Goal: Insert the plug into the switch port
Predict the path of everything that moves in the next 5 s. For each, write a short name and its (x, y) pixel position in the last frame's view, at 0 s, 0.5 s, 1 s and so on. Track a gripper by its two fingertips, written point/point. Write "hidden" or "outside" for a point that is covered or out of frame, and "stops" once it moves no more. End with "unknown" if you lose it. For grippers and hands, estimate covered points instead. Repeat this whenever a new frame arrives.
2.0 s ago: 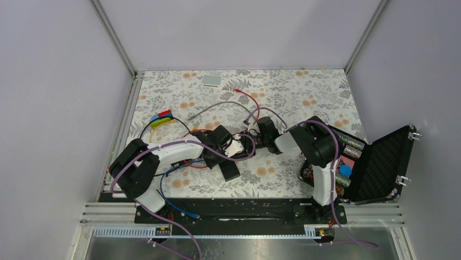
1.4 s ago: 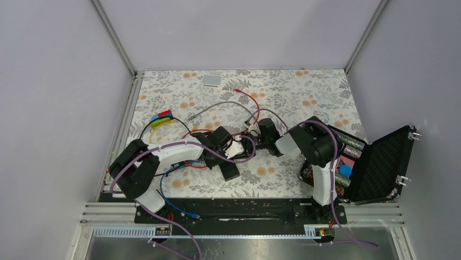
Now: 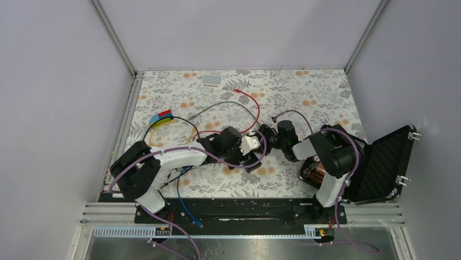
yellow cable: (173, 142) (173, 142) (173, 142) (173, 142) (173, 142) (174, 142) (175, 139) (176, 135) (180, 141) (185, 146) (187, 148)
robot's left gripper: (236, 152)/(241, 164) (228, 137)/(240, 155) (171, 116)/(189, 114) (168, 130)/(175, 128) (178, 129)/(188, 126) (187, 136)/(195, 136) (190, 135)/(191, 135) (199, 121)/(199, 121) (214, 137)/(214, 138) (216, 145)/(216, 146) (217, 145)/(217, 145)
robot's right gripper: (244, 143)/(250, 148) (251, 144)/(259, 149) (262, 144)/(271, 146) (260, 146)/(269, 147) (259, 146)/(267, 147) (257, 146)/(265, 147) (257, 145)/(265, 145) (252, 131)/(260, 130) (241, 135)/(245, 127) (225, 139)/(228, 131) (222, 144)/(223, 139)

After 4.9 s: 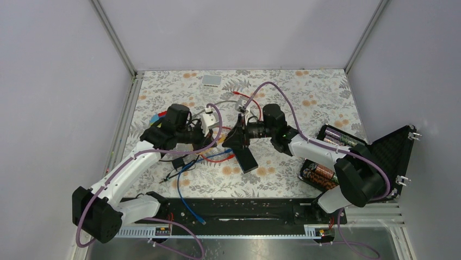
yellow cable: (187, 148) (187, 149) (187, 149) (188, 149) (188, 150) (187, 153) (196, 161) (200, 164) stops
robot's left gripper: (217, 145)/(217, 145) (216, 147)/(216, 148) (217, 145)/(219, 152) (219, 142)/(220, 147) (220, 144)/(220, 145) (215, 145)/(216, 146) (223, 164)/(224, 165) (229, 162)/(229, 163) stops
robot's right gripper: (222, 144)/(223, 139) (221, 143)/(222, 139) (221, 143)/(221, 142) (221, 142)/(221, 141) (221, 144)/(221, 140) (242, 136)/(247, 133) (250, 149)/(255, 149) (249, 148)/(254, 149) (247, 149)/(251, 150) stops

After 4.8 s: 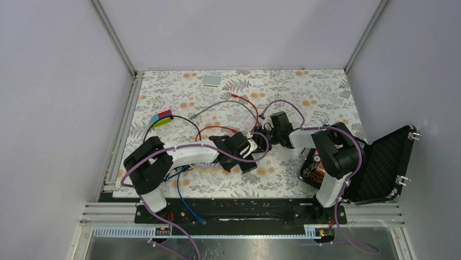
looped red cable: (212, 144) (212, 144) (212, 145) (211, 147) (210, 149) (210, 150) (208, 151) (208, 150) (209, 152) (207, 151) (205, 147)
yellow cable: (203, 165) (203, 161) (204, 156) (205, 154) (205, 154) (205, 155) (204, 155) (204, 155) (205, 157) (203, 156) (200, 153)
black power cable with adapter: (174, 147) (174, 147) (174, 147) (174, 148) (174, 149) (174, 149) (176, 152) stops

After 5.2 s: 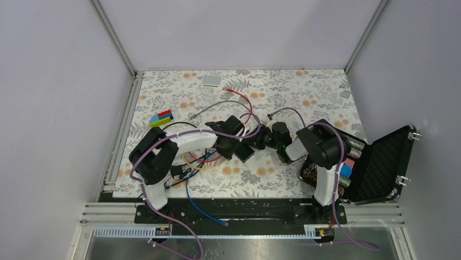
looped red cable: (204, 145) (205, 142) (207, 141) (210, 137) (212, 134) stops
yellow cable: (200, 152) (200, 149) (202, 147) (206, 143) (210, 140) stops
grey cable: (228, 111) (228, 111) (228, 111) (228, 111) (228, 111) (228, 111) (228, 111) (228, 111) (249, 98) (243, 100) (236, 104)
robot's left gripper: (229, 156)/(230, 157) (230, 153)/(231, 154) (230, 154)/(231, 154) (231, 142)/(236, 147) (210, 124)/(221, 129) (177, 118)/(200, 121) (177, 130)/(198, 133) (179, 131)/(200, 134) (181, 131)/(202, 135) (187, 131)/(206, 137) (208, 104)/(223, 113)
robot's right gripper: (241, 141)/(243, 143) (243, 140)/(245, 141) (246, 141)/(248, 143) (247, 146)/(250, 151) (255, 139)/(261, 143) (261, 124)/(270, 124) (264, 134)/(269, 134) (262, 133)/(266, 132) (281, 121)/(281, 121) (316, 77)/(316, 77) (274, 125)/(274, 125)

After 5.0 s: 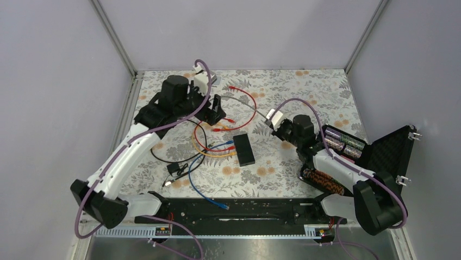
grey cable: (235, 104) (227, 110) (226, 111) (226, 111) (226, 111) (225, 111) (225, 111) (218, 125) (207, 136) (200, 140) (196, 147)
robot's left gripper: (211, 104)/(225, 114) (235, 109)/(244, 118) (249, 120)/(254, 126) (248, 109)/(256, 116) (251, 106)/(256, 111) (248, 123)/(252, 126) (250, 125)/(253, 127) (248, 132)/(249, 132) (240, 132)/(240, 133) (234, 137)/(234, 138) (227, 157)/(227, 158)
robot's right gripper: (272, 123)/(272, 123) (263, 120)/(263, 120) (261, 121)/(261, 121) (260, 121)/(260, 121) (257, 124)/(257, 124) (256, 124)/(256, 124) (257, 125)/(257, 125) (256, 128)/(261, 120) (259, 133)/(269, 125) (257, 138)/(270, 129) (254, 148)/(264, 146)

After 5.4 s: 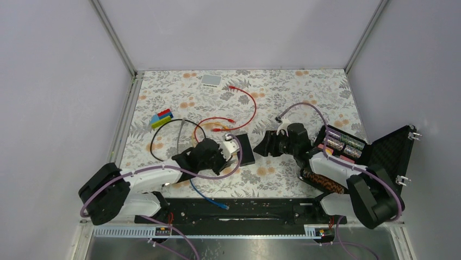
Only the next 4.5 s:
robot's left gripper: (229, 163)/(230, 163) (230, 165)/(230, 166) (232, 166)/(233, 166) (232, 165)/(232, 166) (232, 164)/(233, 165) (232, 163)/(233, 164) (235, 164)/(235, 165) stops
robot's right gripper: (254, 149)/(263, 148) (249, 149)/(256, 150) (246, 149)/(253, 149) stops

